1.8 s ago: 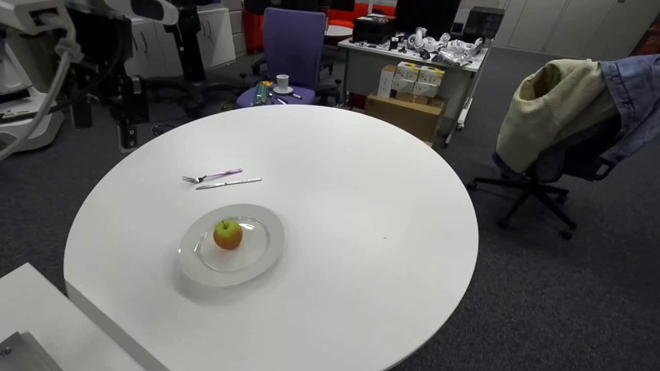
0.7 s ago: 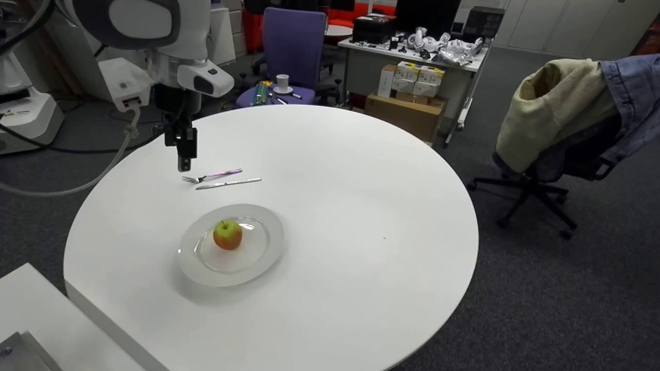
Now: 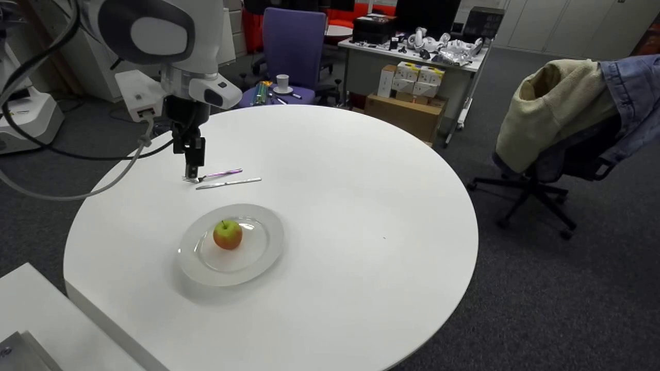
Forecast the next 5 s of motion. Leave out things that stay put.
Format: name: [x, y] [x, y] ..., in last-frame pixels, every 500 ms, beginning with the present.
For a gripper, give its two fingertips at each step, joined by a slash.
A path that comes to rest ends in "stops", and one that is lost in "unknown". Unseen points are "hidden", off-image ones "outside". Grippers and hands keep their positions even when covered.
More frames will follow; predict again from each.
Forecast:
gripper: [193, 178]/[180, 156] [215, 177]/[200, 157] [215, 159]/[194, 143] [216, 160]/[195, 144] [225, 162]/[210, 147] [212, 159]/[201, 145] [207, 165]/[198, 151] [208, 167]/[199, 154] [210, 173]/[202, 160] [216, 175]/[209, 162] [221, 181]/[216, 169]

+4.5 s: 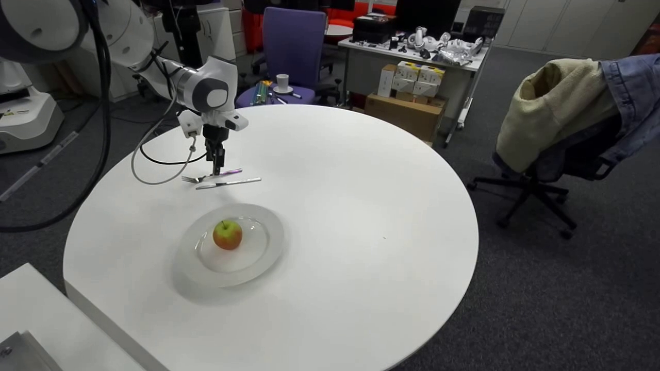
metal fork: [211, 176] [211, 176] [211, 176] [211, 175] [207, 170] [202, 166] [199, 163] [205, 169] [207, 166] [204, 162] [208, 160]
gripper: [217, 176]/[210, 162] [221, 181]/[216, 169] [221, 181]/[217, 170] [222, 178]/[220, 174] [223, 176]/[222, 175] [222, 171]/[221, 169] [207, 165]/[206, 162] [217, 176]/[218, 173] [212, 167]/[214, 164] stops

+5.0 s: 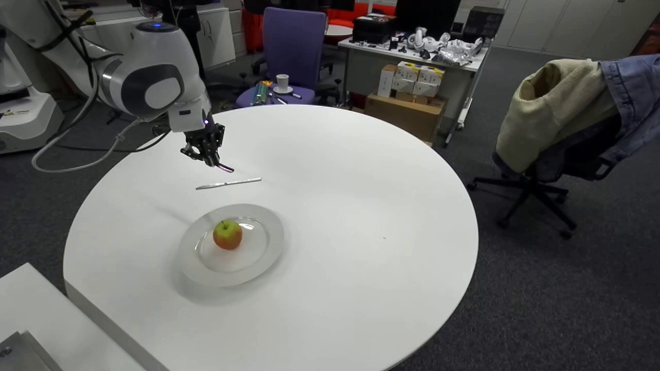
metal fork: [208, 160] [221, 165] [238, 171] [246, 175] [238, 176] [220, 171] [215, 173] [207, 180] [195, 191] [177, 187] [160, 186]
gripper: [213, 165]/[216, 162] [212, 164]/[215, 161] [245, 177]/[248, 174] [250, 183]/[255, 181] [242, 178]/[247, 177] [214, 171]/[219, 171] [212, 174]/[217, 173] [205, 185]/[209, 184] [195, 196]/[200, 196] [182, 191]/[186, 191] [156, 191]/[161, 191]

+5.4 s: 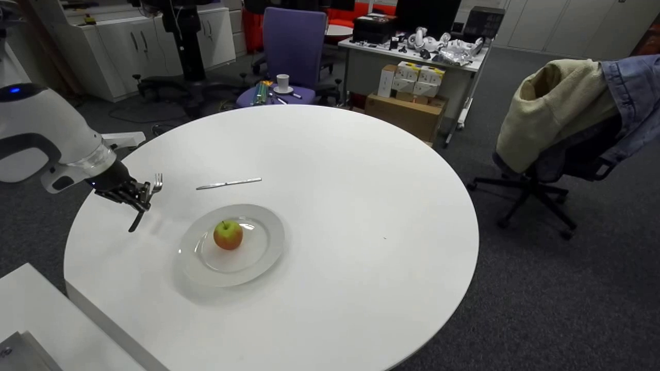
metal fork: [146, 203] [152, 212] [163, 214] [172, 209] [173, 207] [171, 216] [172, 226] [177, 227] stops
gripper: [143, 209]/[148, 208] [148, 218]/[153, 218] [157, 219]/[161, 220] [170, 220]/[174, 220] [169, 209]/[174, 209] [164, 224]/[169, 225] [168, 232]/[173, 233] [173, 233]/[178, 234] [175, 233]/[183, 236] [163, 232]/[188, 238] [162, 226]/[192, 230]

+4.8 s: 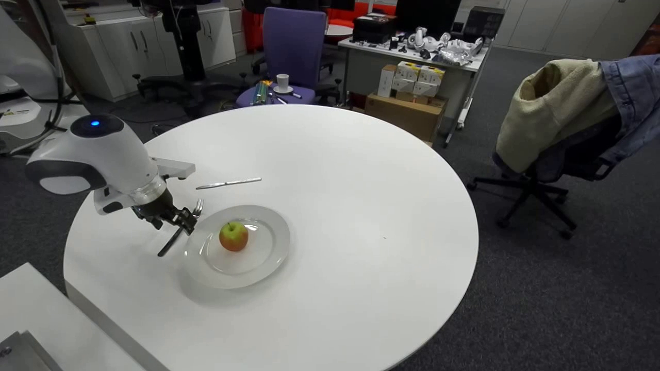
white plate: [237, 246] [237, 246] [237, 246] [240, 247] [247, 249] [251, 250] stops
red-green apple: [233, 236] [233, 236] [233, 236] [236, 237] [243, 239] [247, 240] stops
gripper: [161, 228]/[191, 233] [164, 224]/[193, 227] [165, 220]/[195, 222] [165, 228]/[195, 229] [169, 253]/[199, 249] [175, 243]/[204, 234] [179, 210]/[206, 201] [194, 223]/[220, 215] [201, 249]/[228, 240] [203, 250]/[230, 240] [204, 237]/[223, 229]

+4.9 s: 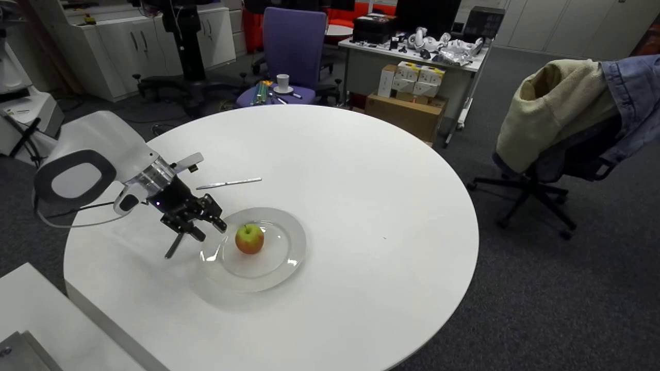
gripper: [204, 239]/[224, 230] [203, 229]/[224, 218] [199, 226]/[224, 212] [198, 226]/[223, 219] [203, 229]/[228, 229] [197, 228]/[222, 230] [194, 231]/[220, 233] [193, 235]/[218, 237] [195, 238]/[218, 239] [195, 231]/[220, 234] [195, 227]/[220, 232]

